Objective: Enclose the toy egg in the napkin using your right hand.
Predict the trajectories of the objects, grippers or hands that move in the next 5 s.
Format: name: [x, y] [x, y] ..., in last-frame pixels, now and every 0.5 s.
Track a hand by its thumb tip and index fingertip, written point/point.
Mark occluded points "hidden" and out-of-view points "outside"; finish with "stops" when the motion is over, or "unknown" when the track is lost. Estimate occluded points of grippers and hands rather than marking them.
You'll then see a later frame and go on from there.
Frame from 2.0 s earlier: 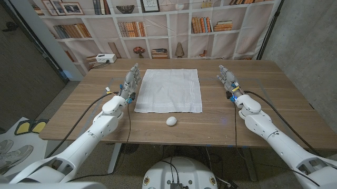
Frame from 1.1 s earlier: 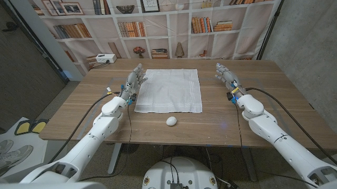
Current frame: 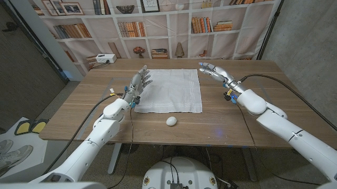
right robot hand: [200, 69]/[199, 64] [190, 73]/[189, 64] [181, 80]/[178, 68] [173, 89]/[168, 75] [169, 101]/[163, 87] [169, 110]/[162, 94] [168, 118]/[162, 101] [169, 121]/[162, 106] [170, 124]/[163, 110] [171, 126]/[166, 114] [173, 122]/[168, 116]

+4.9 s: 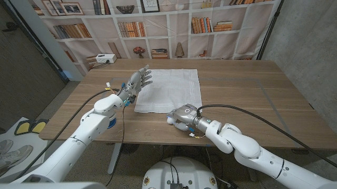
white toy egg: [172, 120] [174, 118] [174, 111] [174, 104] [171, 96] [168, 89] [165, 83] [163, 82] [164, 83] [168, 86] [170, 86]
left robot hand: [148, 65]/[151, 71] [149, 64]/[152, 70] [149, 64]/[151, 70] [147, 64]/[150, 71] [144, 65]/[146, 71] [139, 65]/[141, 71] [135, 65]/[137, 71] [133, 65]/[135, 71] stops
right robot hand: [172, 122]/[167, 116] [176, 120]/[170, 114] [176, 114]/[170, 108] [176, 107]/[170, 100] [173, 100]/[167, 92] [170, 93]/[164, 86] [167, 87]/[161, 80] [165, 85]/[159, 79] [166, 87]/[161, 80] [170, 88]/[166, 82] [172, 89]/[167, 83]

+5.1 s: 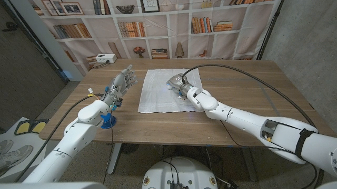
right robot hand: [172, 89]/[167, 83] [173, 90]/[168, 80] [171, 91]/[169, 77] [164, 94]/[165, 81] [157, 100]/[157, 87] [152, 107]/[152, 94] [150, 111]/[150, 98] [150, 114]/[149, 102] [150, 117]/[148, 106] [150, 115]/[149, 108] [150, 113]/[150, 109]

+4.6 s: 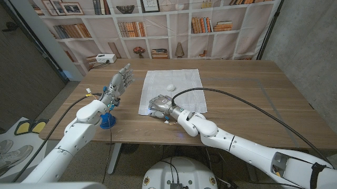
white cloth napkin: [173, 92] [173, 93] [173, 93] [174, 91] [176, 88] [177, 87] [178, 87] [179, 86] [180, 86] stops
right robot hand: [150, 114]/[149, 109] [151, 113]/[150, 109] [152, 112]/[151, 109] [155, 104]/[154, 101] [157, 94]/[156, 91] [160, 87]/[159, 83] [164, 80]/[163, 77] [169, 76]/[168, 72] [175, 78]/[174, 74] [180, 81]/[179, 78] [184, 81]/[184, 76]

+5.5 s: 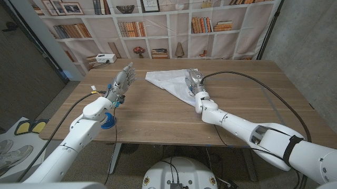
white cloth napkin: [183, 86] [183, 87] [183, 87] [183, 87] [183, 87] [183, 87] [184, 88] [189, 87] [193, 86] [189, 87] [184, 88]
right robot hand: [186, 79]/[189, 70] [185, 72]/[189, 65] [186, 71]/[190, 63] [187, 72]/[191, 65] [187, 75]/[191, 68] [189, 77]/[191, 71] [192, 78]/[192, 73] [198, 80]/[198, 75] [203, 83]/[201, 78] [193, 79]/[191, 76] [182, 77]/[180, 74]

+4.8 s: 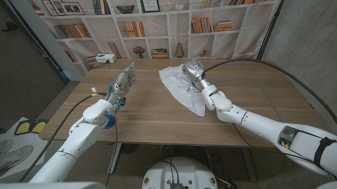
white cloth napkin: [185, 88] [182, 88] [181, 91] stops
right robot hand: [185, 75]/[183, 72] [177, 79]/[175, 76] [173, 87]/[170, 84] [171, 92]/[168, 89] [170, 92]/[170, 88] [174, 84]/[174, 79] [183, 80]/[184, 75] [187, 88]/[192, 81] [189, 96]/[198, 86] [189, 104]/[200, 90] [186, 109]/[195, 93]

